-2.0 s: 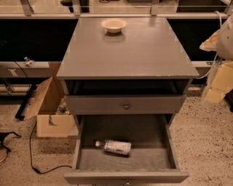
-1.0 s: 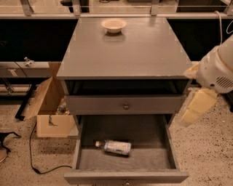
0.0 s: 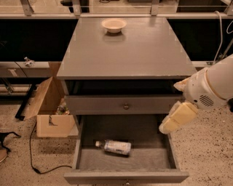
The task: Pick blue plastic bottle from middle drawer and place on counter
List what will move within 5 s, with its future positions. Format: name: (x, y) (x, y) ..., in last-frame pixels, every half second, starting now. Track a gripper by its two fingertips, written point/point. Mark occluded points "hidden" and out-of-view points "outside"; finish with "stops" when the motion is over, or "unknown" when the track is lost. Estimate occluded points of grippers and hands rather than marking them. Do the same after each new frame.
robot gripper: (162, 131)/(174, 85) (155, 142)/(165, 99) (148, 156)/(155, 114) (142, 162)/(147, 122) (136, 161)/(142, 124) (130, 161)/(137, 126) (125, 159)/(133, 126) (121, 157)/(129, 126) (117, 158)/(124, 128) (115, 160)/(122, 130) (115, 161)/(121, 133)

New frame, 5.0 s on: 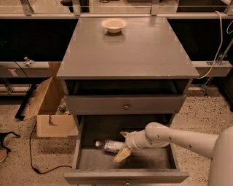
blue plastic bottle: (114, 147) (113, 147) (110, 147) (110, 143) (114, 141) (120, 140) (127, 137) (145, 124) (158, 108) (159, 103) (163, 86)
robot gripper: (115, 161)/(121, 133) (113, 160)/(118, 137) (111, 156)/(116, 140) (113, 151)/(115, 136) (117, 149)/(119, 134) (124, 149)/(125, 133) (130, 147)/(131, 130) (149, 134)/(149, 115) (163, 120)/(163, 98) (164, 114)/(164, 93) (166, 97)/(167, 76)

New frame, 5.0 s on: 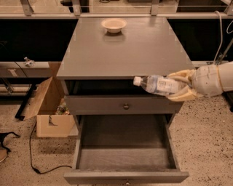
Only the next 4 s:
blue plastic bottle: (163, 86) (161, 66) (159, 56) (158, 50) (156, 45) (154, 46) (153, 48) stops
robot gripper: (166, 97)/(167, 76) (164, 77)/(166, 58) (162, 66)/(164, 48) (159, 59)/(163, 44) (157, 52)/(161, 39) (155, 53)/(160, 40) (153, 54)/(158, 41) (157, 54)/(165, 32) (162, 53)/(171, 23)

